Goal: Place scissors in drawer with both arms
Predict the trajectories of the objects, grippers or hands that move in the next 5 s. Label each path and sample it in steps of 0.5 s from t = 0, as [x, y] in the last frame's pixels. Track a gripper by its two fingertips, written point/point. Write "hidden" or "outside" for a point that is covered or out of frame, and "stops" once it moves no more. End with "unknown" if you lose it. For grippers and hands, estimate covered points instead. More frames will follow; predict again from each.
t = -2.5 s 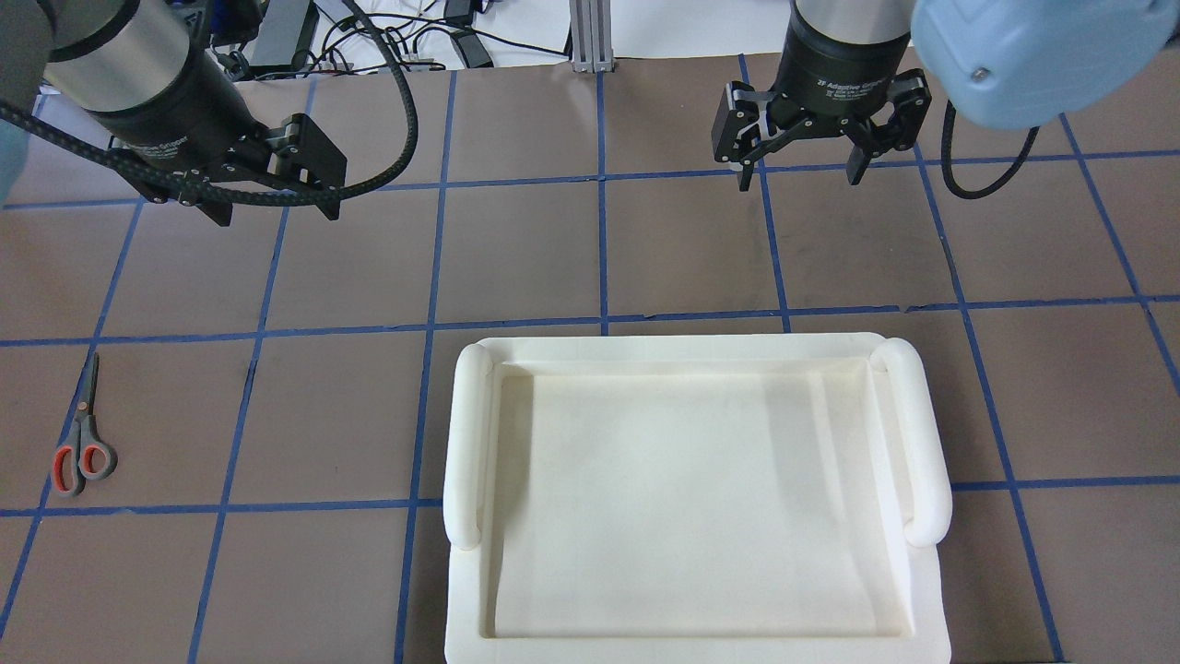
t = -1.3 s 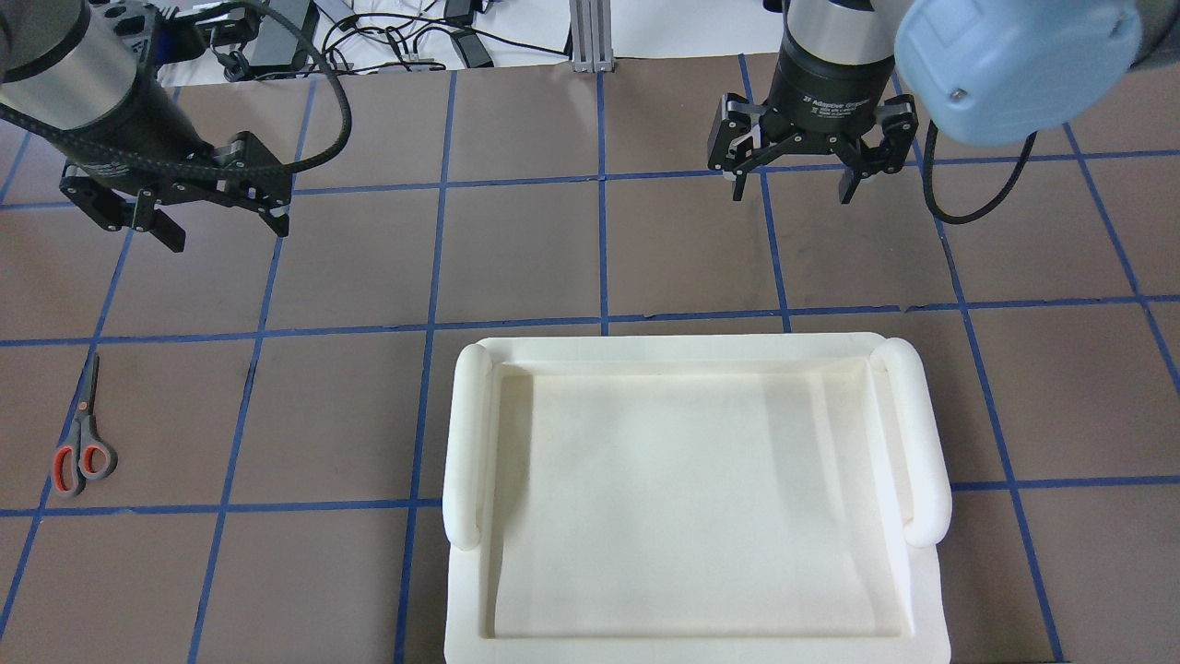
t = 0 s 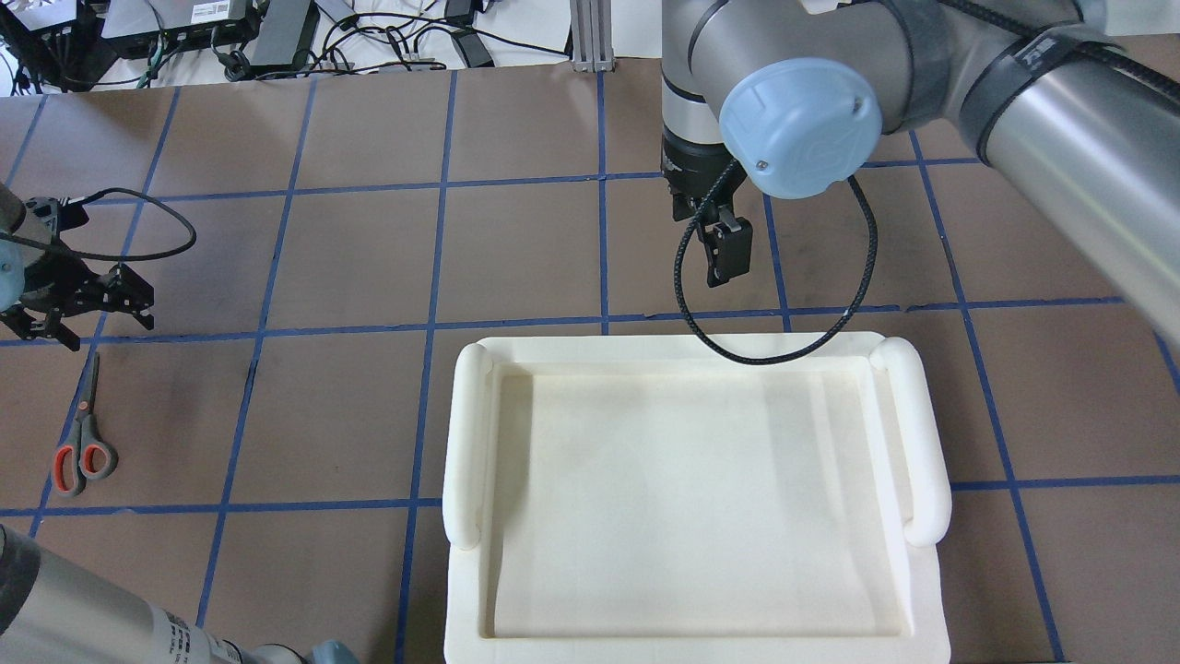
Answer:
red and grey scissors: [83, 435] [83, 435] [83, 435] [85, 435] [86, 435] [80, 423] [54, 374] [33, 326] [146, 261] [251, 220] [279, 190]
robot's left gripper: [79, 346]/[148, 326] [44, 391]/[112, 373] [50, 418]/[115, 399] [54, 423]/[107, 408] [73, 424]/[108, 413] [81, 421]/[101, 415] [52, 393]/[72, 387] [28, 312]/[51, 308] [154, 243]/[177, 241] [264, 207]/[287, 209] [284, 162]/[311, 163]
robot's right gripper: [686, 221]/[717, 282] [658, 271]/[672, 329] [653, 301]/[663, 357] [653, 313]/[663, 367] [649, 319]/[659, 373] [650, 326]/[660, 378] [649, 330]/[658, 381] [648, 332]/[658, 383] [648, 332]/[658, 382] [644, 330]/[655, 380] [640, 319]/[652, 369]

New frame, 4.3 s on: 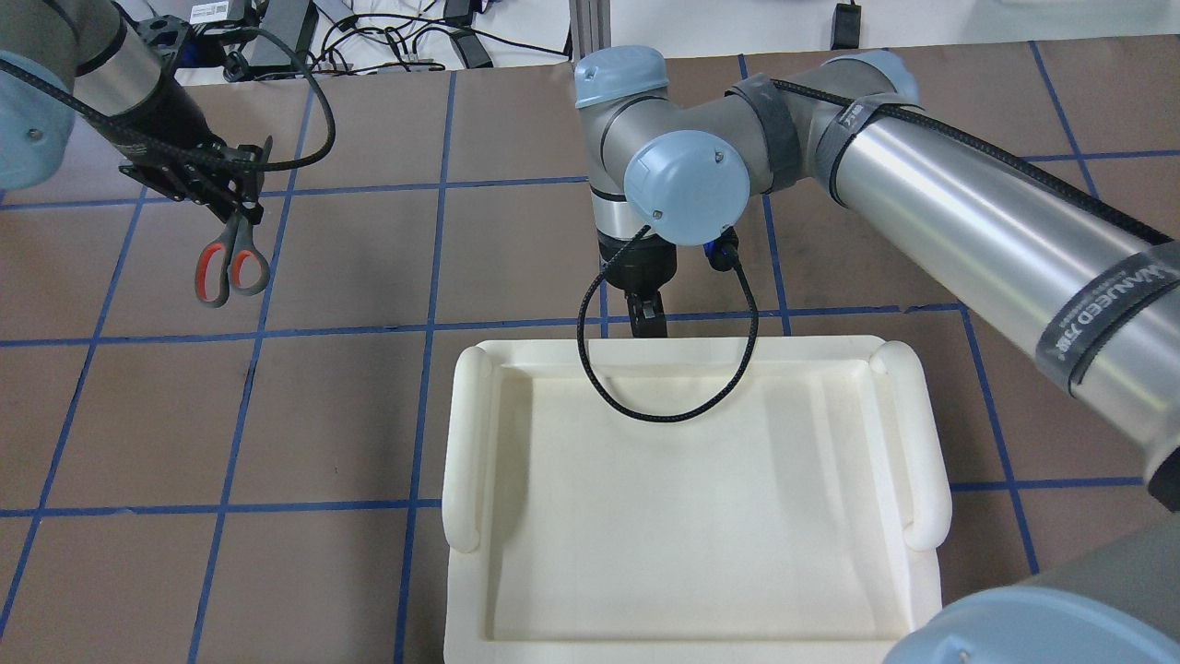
red and grey scissors: [238, 234] [274, 195] [281, 192] [284, 193] stops
wooden drawer with white handle: hidden hidden hidden hidden [658, 400] [660, 387] [661, 373] [658, 361] [660, 352] [662, 345] [662, 340]
robot's left gripper: [237, 218]/[260, 218] [276, 172]/[302, 173] [291, 169]/[318, 170] stops
robot's right gripper: [646, 331]/[656, 381] [642, 324]/[654, 375] [636, 307]/[651, 358] [632, 286]/[650, 337] [629, 271]/[648, 322] [631, 257]/[652, 307] [639, 243]/[661, 292] [635, 232]/[657, 280] [637, 219]/[660, 267] [643, 209]/[668, 256] [641, 202]/[665, 250]

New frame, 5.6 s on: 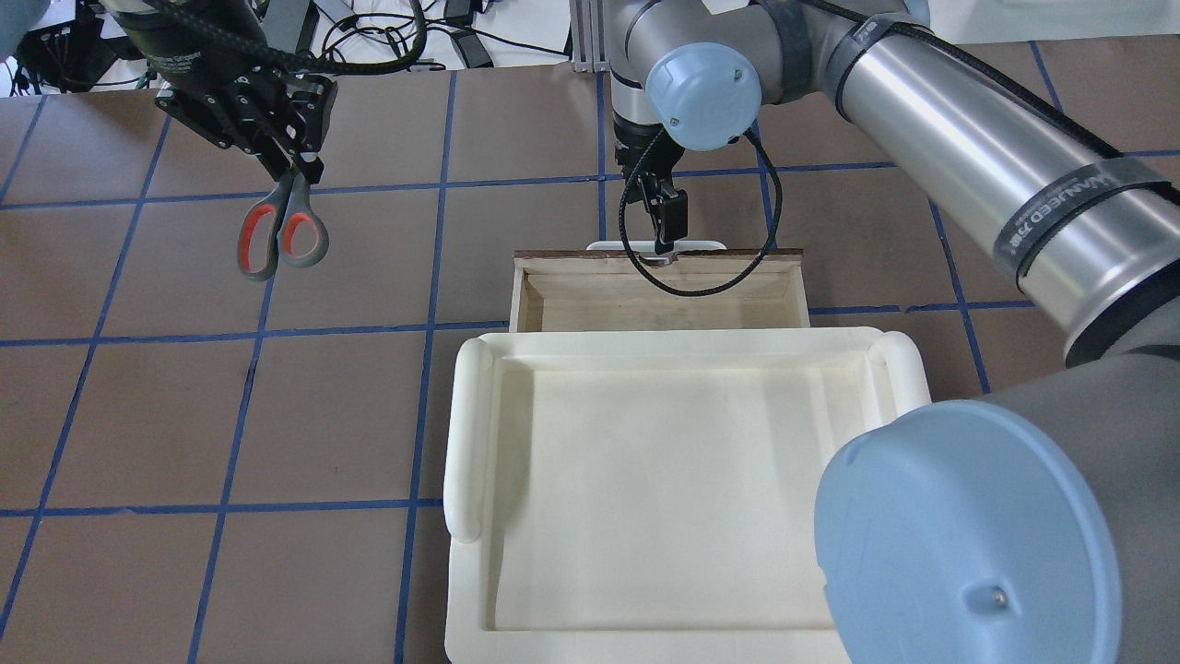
red and grey scissors: [286, 203] [286, 203] [286, 203] [286, 203] [286, 203] [287, 206] [287, 208] [305, 205] [417, 219] [511, 251] [604, 285]
robot's left gripper: [290, 177]/[317, 178] [289, 177]/[317, 178] [289, 177]/[317, 177] [289, 176]/[316, 177] [289, 177]/[316, 178] [298, 181]/[324, 184] [306, 185]/[324, 199] [329, 191]/[333, 212] [432, 206]/[432, 229] [588, 239]/[588, 261] [656, 278]/[657, 298]
robot's right gripper: [639, 202]/[665, 249] [636, 193]/[662, 240] [634, 191]/[660, 237] [635, 185]/[663, 231] [665, 139]/[709, 184] [732, 99]/[806, 128] [785, 98]/[876, 106] [782, 126]/[874, 124] [771, 126]/[864, 127] [785, 132]/[880, 134] [835, 124]/[931, 124]

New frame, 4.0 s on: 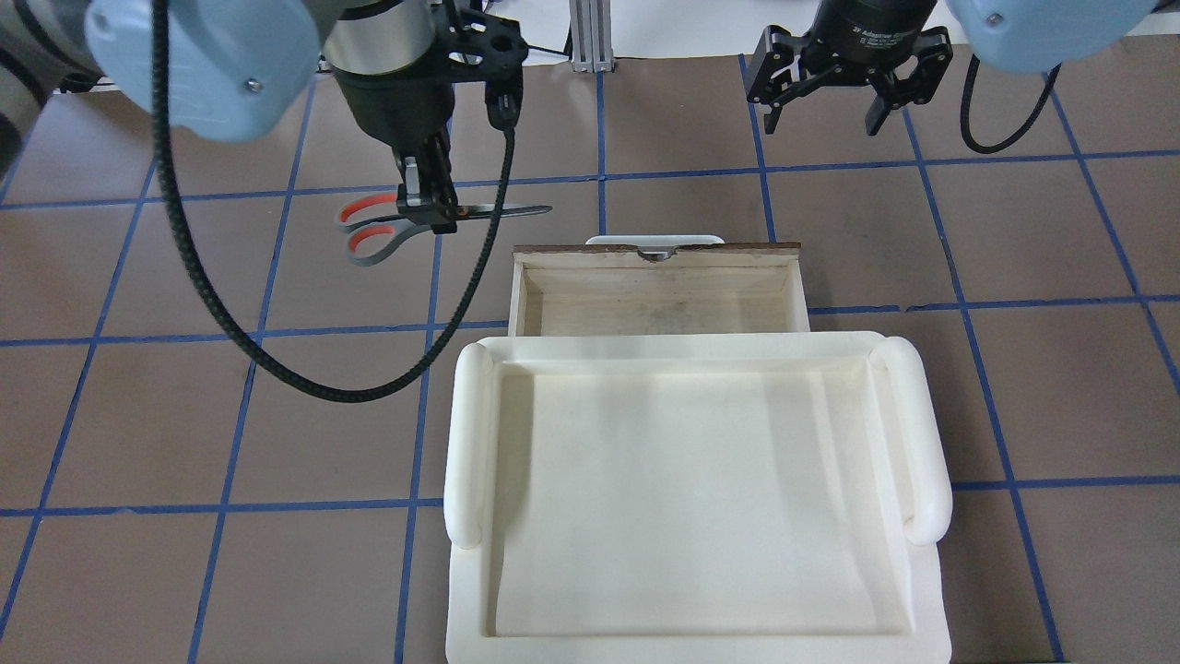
red and grey scissors: [426, 220] [519, 253] [611, 287] [656, 309] [651, 319] [646, 328] stops
robot's left gripper: [446, 209]/[445, 231] [597, 242]/[598, 264] [659, 280]/[659, 301] [667, 306]/[666, 325] [665, 314]/[665, 334] [665, 294]/[664, 350] [658, 234]/[658, 305] [576, 154]/[596, 230] [410, 90]/[481, 140] [308, 143]/[406, 143] [250, 205]/[356, 194]
robot's right gripper: [772, 126]/[865, 128] [787, 132]/[882, 134] [838, 123]/[934, 123] [850, 122]/[945, 122] [848, 122]/[943, 123] [847, 122]/[942, 124] [853, 124]/[949, 125] [856, 127]/[955, 129] [814, 140]/[914, 142] [796, 147]/[896, 146] [795, 149]/[896, 148]

